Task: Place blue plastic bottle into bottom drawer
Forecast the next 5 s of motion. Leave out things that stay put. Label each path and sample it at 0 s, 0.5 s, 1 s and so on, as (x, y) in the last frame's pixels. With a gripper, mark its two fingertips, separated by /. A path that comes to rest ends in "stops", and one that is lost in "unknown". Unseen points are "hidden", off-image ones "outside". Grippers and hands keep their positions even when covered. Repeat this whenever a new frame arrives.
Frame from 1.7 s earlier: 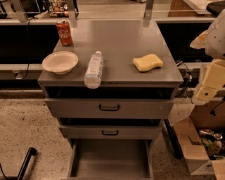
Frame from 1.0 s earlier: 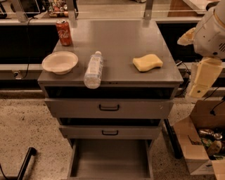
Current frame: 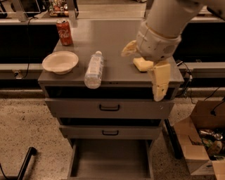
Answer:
robot gripper with yellow fingers: (122, 54)/(157, 101) (103, 59)/(148, 100) (96, 61)/(144, 99) (89, 64)/(139, 95) (75, 63)/(127, 80) (67, 61)/(116, 67) (75, 61)/(106, 64) (85, 62)/(101, 63) (84, 64)/(105, 64) (84, 67)/(107, 66) (85, 70)/(106, 70)

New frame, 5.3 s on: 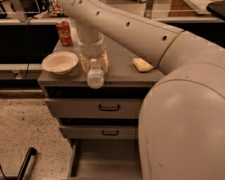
clear plastic bottle: (95, 70) (99, 73) (104, 77) (110, 83) (114, 88) (118, 93) (129, 106) (126, 107) (124, 111) (123, 115) (122, 119)
robot gripper with yellow fingers: (86, 73)/(105, 73) (90, 75)/(109, 78) (95, 78)/(114, 82) (101, 82)/(119, 89) (105, 85)/(122, 95) (110, 89)/(126, 100) (122, 99)/(134, 112) (119, 100)/(130, 115) (117, 104)/(126, 119) (117, 109)/(123, 124) (116, 113)/(121, 129)

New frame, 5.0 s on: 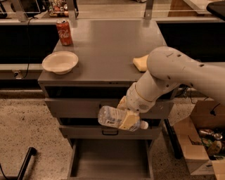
clear plastic bottle: (122, 119) (127, 127) (133, 135) (136, 140) (137, 140) (140, 148) (135, 155) (128, 158) (122, 161) (117, 163) (116, 163)
robot gripper with yellow fingers: (116, 113)/(121, 129) (121, 121)/(125, 136) (126, 129)/(130, 144) (130, 134)/(133, 149) (131, 134)/(133, 148) (135, 142)/(136, 155) (131, 148)/(132, 162) (125, 151)/(125, 165) (118, 154)/(119, 168) (113, 156)/(115, 169) (113, 157)/(114, 169)

